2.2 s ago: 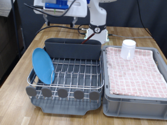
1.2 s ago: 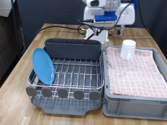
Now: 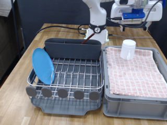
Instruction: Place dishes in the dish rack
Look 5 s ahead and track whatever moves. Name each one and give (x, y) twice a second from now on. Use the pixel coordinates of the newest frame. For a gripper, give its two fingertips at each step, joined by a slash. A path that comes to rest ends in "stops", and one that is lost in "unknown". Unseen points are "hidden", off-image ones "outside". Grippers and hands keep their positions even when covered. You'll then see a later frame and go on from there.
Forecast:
white mug: (128, 49) (128, 49) (128, 49) (128, 49) (128, 49) (128, 49) (128, 49) (128, 49) (127, 49) (126, 48) (121, 43)
gripper: (124, 31)/(142, 30) (127, 29)/(145, 29) (123, 36)/(141, 37) (122, 46)/(138, 46) (121, 52)/(137, 52) (120, 54)/(136, 54) (120, 55)/(136, 55) (122, 56)/(133, 56) (126, 56)/(128, 56) (126, 54)/(127, 54) (120, 47)/(121, 47)

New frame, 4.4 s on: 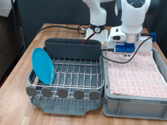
white mug: (127, 48) (122, 44) (117, 40) (111, 42) (107, 49) (106, 55) (105, 59) (105, 61) (106, 62) (104, 67) (103, 74)
gripper: (126, 55)/(127, 55) (121, 48)/(123, 49) (116, 43)/(118, 43) (111, 45)/(112, 45) (108, 52)/(110, 52) (106, 59)/(109, 60) (107, 63)/(109, 63) (106, 65)/(108, 66) (107, 66)/(109, 66) (106, 70)/(108, 71) (104, 80)/(107, 80)

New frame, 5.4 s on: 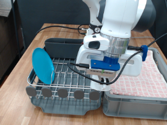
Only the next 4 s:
white mug: (101, 79) (98, 82) (96, 85) (96, 87) (96, 89) (95, 93) (94, 99) (94, 102) (94, 102)
gripper: (102, 84)/(105, 84) (100, 86)/(102, 86) (97, 90)/(99, 90) (97, 91)/(100, 91) (98, 94)/(100, 93) (95, 96)/(97, 96) (92, 94)/(100, 94) (91, 84)/(113, 84) (95, 75)/(120, 76)

